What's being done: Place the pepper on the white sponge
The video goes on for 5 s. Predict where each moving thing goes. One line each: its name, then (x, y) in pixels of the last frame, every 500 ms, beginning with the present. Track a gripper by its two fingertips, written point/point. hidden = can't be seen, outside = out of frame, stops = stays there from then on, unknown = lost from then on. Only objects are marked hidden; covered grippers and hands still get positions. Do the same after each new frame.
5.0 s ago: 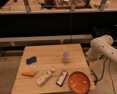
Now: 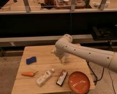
robot's right gripper: (61, 62)/(52, 53) (58, 63)/(47, 55) (54, 63)/(43, 57) (51, 65)/(39, 60) (48, 65)/(35, 62) (45, 65)/(32, 64) (42, 66)/(29, 67) (40, 67)/(27, 69) (39, 68)/(26, 70) (38, 68)/(25, 72) (37, 69)/(24, 73)

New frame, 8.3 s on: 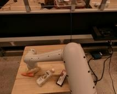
orange carrot-like pepper: (29, 74) (29, 74) (29, 74) (29, 74) (29, 74) (29, 74) (30, 74) (39, 72) (45, 70) stops
robot's right gripper: (38, 68)/(26, 73) (38, 68)/(26, 73) (38, 68)/(27, 73) (38, 68)/(27, 73) (39, 68)/(27, 73) (39, 68)/(27, 73) (37, 69)/(29, 72) (37, 69)/(29, 72) (32, 68)/(24, 72) (31, 65)/(19, 71) (40, 61)/(28, 65)

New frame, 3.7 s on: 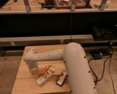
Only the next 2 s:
robot's right gripper: (36, 69)/(29, 72) (31, 67)/(20, 72) (34, 63)/(22, 69) (45, 61)/(33, 63) (50, 65)/(38, 64)

